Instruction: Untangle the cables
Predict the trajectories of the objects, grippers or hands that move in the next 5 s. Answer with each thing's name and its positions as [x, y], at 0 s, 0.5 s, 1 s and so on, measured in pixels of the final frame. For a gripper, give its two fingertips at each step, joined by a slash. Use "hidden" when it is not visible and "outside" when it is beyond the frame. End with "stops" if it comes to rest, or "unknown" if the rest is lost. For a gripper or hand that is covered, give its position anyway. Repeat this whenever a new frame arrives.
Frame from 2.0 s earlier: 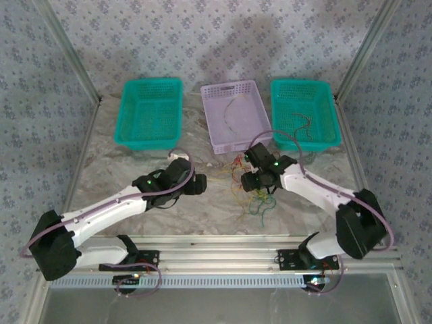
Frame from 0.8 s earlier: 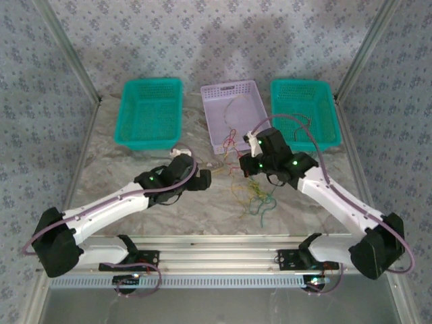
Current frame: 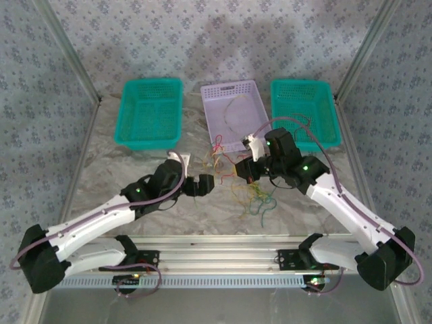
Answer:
red cable: [222, 148] [220, 149] [218, 150] [223, 152] [236, 153] [254, 149] [279, 135] [303, 112] [306, 112] [300, 122] [294, 125]
red cable: [229, 167] [228, 166] [226, 166] [230, 167] [241, 164] [255, 160] [261, 159] stops
yellow cable: [213, 164] [211, 163] [208, 163] [208, 161] [207, 158] [194, 157] [159, 137] [149, 124] [164, 129] [191, 123] [228, 108]
green cable: [198, 184] [199, 184] [200, 184] [195, 180] [181, 173] [164, 170] [157, 174] stops
robot's left gripper: [190, 177]/[212, 178] [197, 183]/[216, 188] [202, 185]/[210, 187] [204, 184]/[204, 184] [184, 178]/[184, 178] [163, 172]/[164, 172] [140, 169]/[141, 169] [141, 169]/[141, 169] [150, 169]/[151, 169] [172, 153]/[172, 153] [211, 123]/[212, 123]
robot's right gripper: [234, 168]/[234, 168] [233, 165]/[234, 165] [231, 168]/[231, 168] [234, 170]/[234, 170] [258, 162]/[258, 162] [272, 155]/[272, 155] [302, 149]/[302, 149] [316, 135]/[316, 135] [319, 119]/[319, 119] [313, 118]/[322, 124] [309, 102]/[325, 113]

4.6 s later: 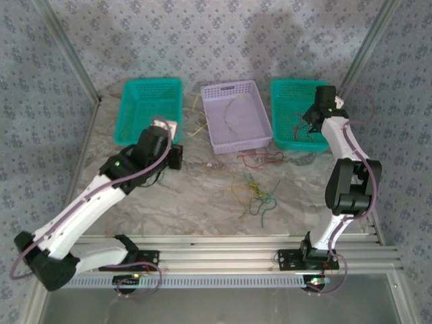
yellow cable: [197, 121] [236, 105] [240, 114] stops
yellow cable: [256, 190] [256, 190] [256, 190] [256, 190] [256, 190] [256, 190] [256, 190] [255, 190] [252, 189] [249, 188] [243, 184]
yellow cable: [244, 195] [244, 195] [244, 195] [244, 195] [244, 195] [244, 195] [244, 195] [244, 194] [241, 191] [238, 188] [232, 182]
green cable: [264, 206] [264, 206] [264, 206] [264, 206] [264, 206] [264, 206] [264, 206] [263, 206] [259, 204] [255, 202] [248, 197]
green cable: [259, 191] [259, 191] [259, 191] [259, 191] [259, 191] [259, 191] [259, 191] [258, 191] [254, 190] [251, 190] [244, 187]
robot's left gripper: [178, 148]/[179, 148] [218, 123]/[218, 123] [235, 119]/[235, 119] [228, 127]/[228, 127] [220, 130]/[232, 132] [218, 112]/[241, 116] [202, 108]/[228, 111] [172, 143]/[199, 145] [157, 161]/[183, 162] [154, 164]/[181, 164] [162, 170]/[187, 168]
robot's right gripper: [312, 116]/[322, 124] [307, 104]/[325, 116] [302, 118]/[327, 130] [305, 133]/[331, 142] [290, 140]/[315, 147] [267, 164]/[289, 169] [247, 186]/[266, 185] [247, 191]/[257, 190] [246, 186]/[252, 185] [248, 191]/[251, 190] [236, 175]/[236, 175]

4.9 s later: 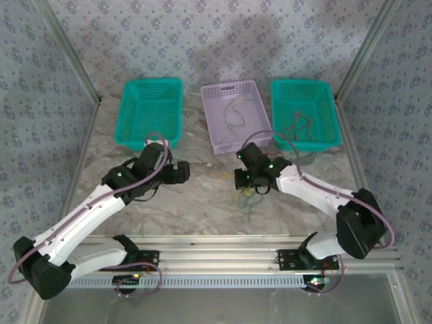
yellow cable: [246, 188] [228, 171] [220, 164] [216, 170] [212, 172] [206, 176] [196, 170] [188, 170] [178, 162] [171, 155] [178, 154]
yellow cable: [236, 185] [218, 169] [209, 160] [210, 166] [213, 168] [222, 173] [228, 171] [212, 175] [200, 181] [190, 185] [188, 186]
green cable: [251, 201] [236, 182] [225, 179] [222, 185] [223, 186] [224, 184] [245, 176] [268, 172] [254, 180] [242, 186] [242, 188]
green cable: [248, 190] [230, 174] [220, 169] [216, 175] [213, 177] [209, 178] [201, 173] [191, 174] [178, 171] [169, 169] [175, 166]
robot's left gripper: [158, 169]/[184, 168] [182, 173]/[205, 172] [195, 178]/[212, 177] [210, 174]/[212, 174] [202, 169]/[202, 169] [191, 173]/[192, 173] [175, 171]/[176, 171] [164, 172]/[165, 172] [156, 155]/[157, 155] [165, 153]/[166, 153] [174, 150]/[174, 150]
robot's right gripper: [239, 180]/[240, 180] [227, 160]/[227, 160] [222, 155]/[223, 155] [217, 160]/[217, 160] [229, 162]/[230, 162] [243, 165]/[244, 165] [287, 159]/[287, 159] [304, 158]/[304, 159] [287, 162]/[288, 163] [247, 161]/[261, 161] [195, 168]/[207, 162]

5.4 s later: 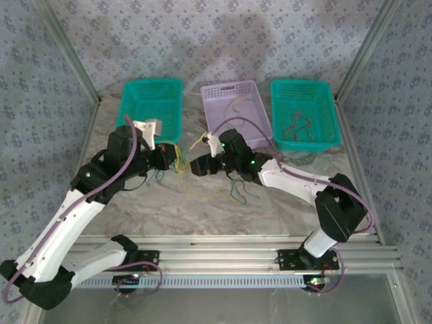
yellow cable: [184, 153] [182, 151] [181, 150] [178, 152] [174, 156] [180, 156] [182, 157] [183, 155] [184, 157] [184, 158] [184, 161]
yellow cable: [186, 187] [191, 181] [210, 164] [222, 158] [219, 164] [192, 182] stops
green cable: [241, 190] [241, 190] [212, 186] [199, 190] [200, 198] [193, 200] stops
robot's left gripper: [175, 149]/[176, 149] [174, 148]/[175, 148] [167, 150]/[168, 150] [163, 151]/[163, 151] [163, 152]/[164, 152] [174, 152]/[175, 152] [177, 152]/[178, 152] [178, 153]/[178, 153] stops
robot's right gripper: [190, 166]/[199, 162] [195, 163]/[195, 163] [256, 152]/[256, 152] [285, 154]/[286, 154] [272, 156]/[281, 159] [204, 170]/[218, 164] [193, 172]/[204, 163] [198, 173]/[207, 164] [192, 170]/[199, 160] [182, 166]/[187, 159] [182, 166]/[184, 163]

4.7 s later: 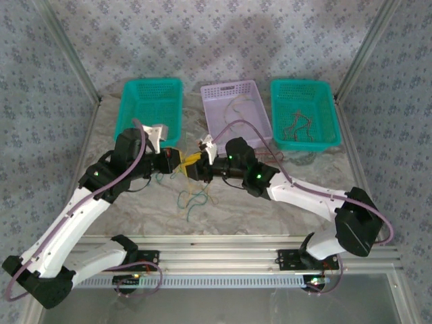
yellow cable: [184, 159] [184, 162] [182, 169] [187, 165] [204, 146] [202, 145] [213, 151] [191, 160] [166, 157] [165, 166] [165, 170]
yellow cable: [192, 184] [191, 185] [188, 188] [190, 186] [208, 167] [224, 158] [237, 163] [222, 169] [179, 175] [176, 180] [174, 183]
green cable: [193, 200] [193, 200] [193, 200] [193, 200] [198, 195] [204, 193] [210, 194] stops
green cable: [182, 169] [181, 173] [179, 178] [190, 176] [218, 153] [236, 141] [253, 155] [291, 168] [278, 159] [229, 131] [195, 117]
robot's left gripper: [180, 155]/[180, 155] [179, 155]/[180, 155] [179, 155]/[179, 155] [178, 155]/[179, 155] [176, 156]/[177, 156] [174, 156]/[174, 156] [170, 156]/[171, 156] [158, 148]/[158, 148] [163, 137]/[164, 137] [162, 150]/[163, 150] [166, 155]/[166, 155]
robot's right gripper: [182, 167]/[185, 162] [184, 168]/[187, 165] [187, 169]/[187, 168] [194, 166]/[194, 165] [233, 143]/[233, 143] [269, 138]/[269, 138] [298, 145]/[299, 145] [320, 153]/[320, 153] [310, 142]/[310, 142] [242, 102]/[242, 102] [182, 88]/[182, 88]

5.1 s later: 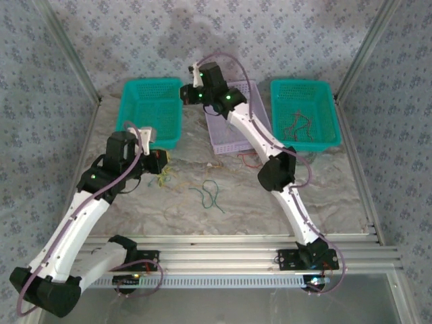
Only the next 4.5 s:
yellow cable: [165, 170] [165, 170] [165, 170] [167, 168] [173, 160] [177, 161] [179, 164] [181, 164] [186, 160] [198, 151]
yellow cable: [173, 184] [173, 184] [173, 184] [175, 182] [181, 175] [185, 179] [188, 183] [188, 183] [191, 179] [196, 169]
green cable: [190, 115] [171, 126] stops
robot's left gripper: [166, 155]/[166, 155] [166, 154]/[166, 154] [166, 154]/[166, 154] [167, 150]/[168, 150] [171, 138]/[171, 138] [172, 136]/[173, 135] [173, 142]/[174, 142] [174, 142]/[174, 142] [174, 142]/[174, 142] [171, 146]/[172, 146]
robot's right gripper: [181, 93]/[181, 93] [163, 119]/[164, 118] [159, 123]/[173, 118] [166, 84]/[185, 77] [194, 140]/[209, 126] [196, 162]/[208, 154] [185, 158]/[194, 152] [183, 168]/[190, 161] [183, 164]/[185, 162] [205, 148]/[205, 148]

